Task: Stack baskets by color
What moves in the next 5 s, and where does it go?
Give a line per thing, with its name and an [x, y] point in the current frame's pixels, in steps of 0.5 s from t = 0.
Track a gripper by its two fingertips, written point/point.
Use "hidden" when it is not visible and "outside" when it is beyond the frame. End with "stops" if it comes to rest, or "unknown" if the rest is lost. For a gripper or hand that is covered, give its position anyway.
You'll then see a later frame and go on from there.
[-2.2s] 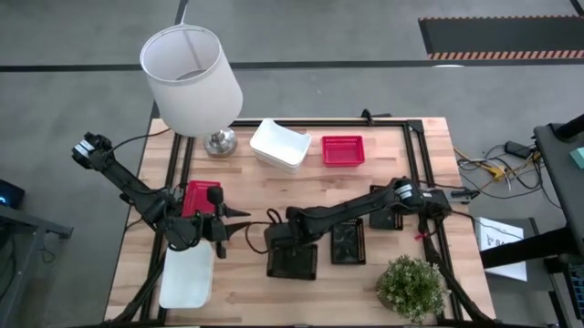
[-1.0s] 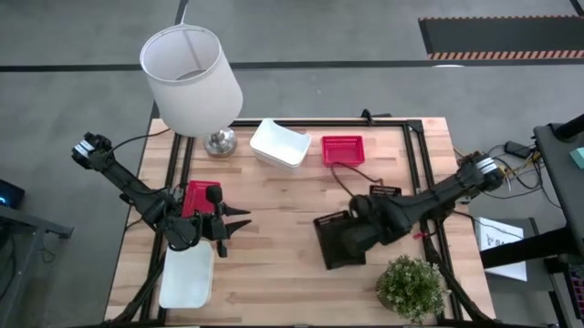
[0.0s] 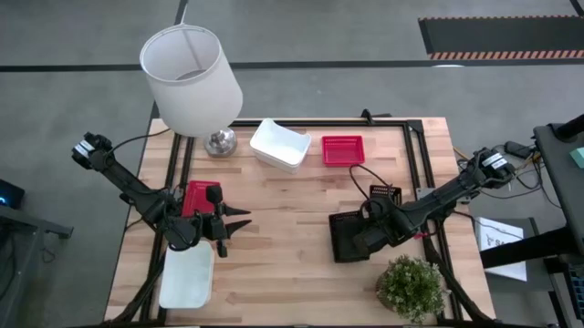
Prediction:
robot's left gripper: [251, 213]/[251, 220] [250, 213]/[251, 220] [252, 215]/[253, 221] [258, 215]/[259, 222] [263, 200]/[266, 205] [228, 201]/[232, 203] [215, 202]/[220, 204] [212, 201]/[223, 205] [213, 202]/[223, 205] [216, 203]/[220, 204] [222, 207]/[222, 207]
robot's right gripper: [357, 235]/[358, 235] [357, 239]/[364, 239] [352, 226]/[352, 226] [346, 209]/[346, 209] [325, 211]/[325, 211] [335, 202]/[335, 202] stops

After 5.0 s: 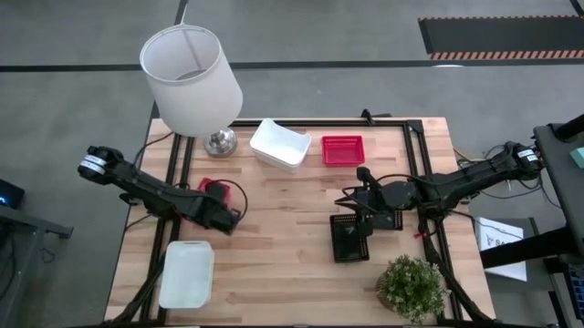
red plastic basket: [209, 200] [260, 220] [286, 272] [279, 294] [285, 287] [289, 279] [292, 266] [296, 254] [315, 210] [342, 157] [344, 149]
robot's left gripper: [222, 207]/[222, 207] [259, 234]/[259, 234] [268, 282]/[268, 283] [263, 301]/[263, 301] [267, 294]/[267, 294] [271, 288]/[271, 288] [275, 282]/[273, 284] [285, 255]/[275, 267] [268, 207]/[267, 221] stops
robot's right gripper: [335, 201]/[335, 201] [335, 203]/[335, 202] [336, 236]/[330, 222] [329, 255]/[321, 241] [318, 280]/[306, 271] [319, 293]/[310, 290] [314, 293]/[314, 293] [309, 279]/[309, 279] [306, 219]/[306, 219] [321, 164]/[321, 164] [324, 155]/[324, 155]

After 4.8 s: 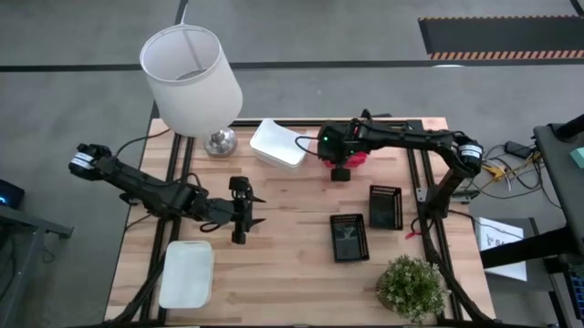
robot's right gripper: [324, 155]/[324, 155] [324, 154]/[324, 154] [324, 155]/[324, 151] [317, 141]/[317, 141] [314, 143]/[314, 143] [324, 142]/[324, 142] [335, 165]/[335, 165] [334, 199]/[334, 199] [353, 209]/[354, 204] [373, 231]/[374, 222] [378, 241]/[379, 234]

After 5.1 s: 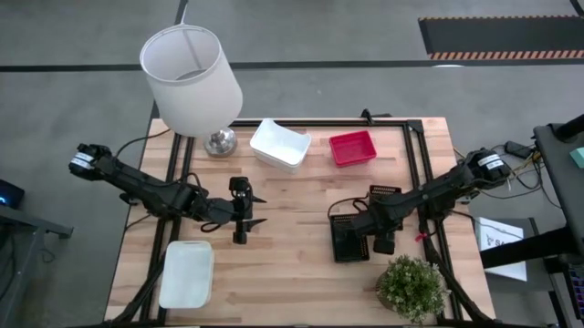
black plastic basket: [386, 208] [387, 207] [378, 200] [366, 199] [355, 211] [350, 226] [348, 237] stops
robot's right gripper: [377, 239]/[377, 232] [374, 234]/[374, 234] [373, 226]/[373, 226] [360, 222]/[360, 222] [348, 238]/[348, 238] [346, 260]/[346, 260] [343, 268]/[343, 268] [346, 263]/[346, 263] [348, 261]/[348, 258] [346, 260]/[346, 255] [342, 261]/[342, 255]

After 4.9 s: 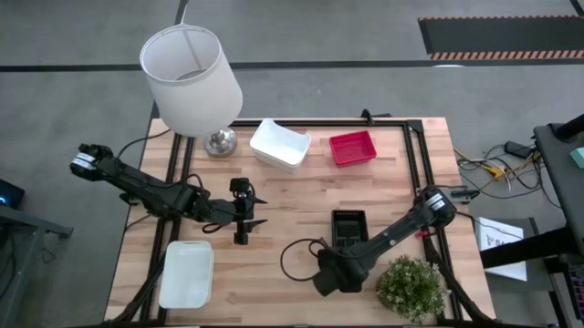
white plastic basket: [187, 274] [187, 274] [187, 274] [187, 274] [187, 274] [187, 274] [187, 274] [201, 261] [215, 249] [224, 244] [224, 244]
robot's left gripper: [267, 204]/[267, 219] [267, 204]/[267, 219] [267, 204]/[267, 219] [266, 204]/[270, 217] [237, 252]/[244, 263] [198, 294]/[198, 310] [180, 311]/[179, 323] [178, 310]/[178, 310] [221, 280]/[221, 280] [227, 276]/[227, 277] [234, 267]/[234, 279]
robot's right gripper: [342, 261]/[342, 255] [337, 253]/[337, 253] [334, 258]/[334, 258] [313, 245]/[313, 245] [330, 214]/[330, 214] [337, 215]/[337, 215] stops

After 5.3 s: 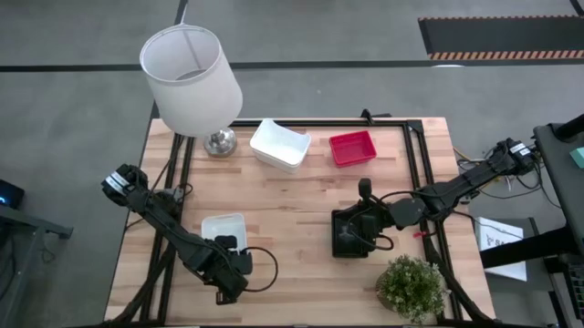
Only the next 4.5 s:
white plastic basket: [224, 244] [230, 240] [260, 231] [285, 190] [303, 155] [286, 130] [283, 134] [278, 136] stops
robot's left gripper: [237, 270]/[237, 282] [242, 271]/[242, 271] [272, 250]/[272, 250] [300, 196]/[300, 196] [322, 170]/[322, 170] [311, 141]/[311, 141] [306, 139]/[306, 139] [301, 140]/[301, 140] [301, 141]/[301, 141] [301, 141]/[306, 147]
robot's right gripper: [337, 215]/[337, 215] [338, 214]/[338, 214] [352, 207]/[352, 207] [365, 200]/[365, 200] stops

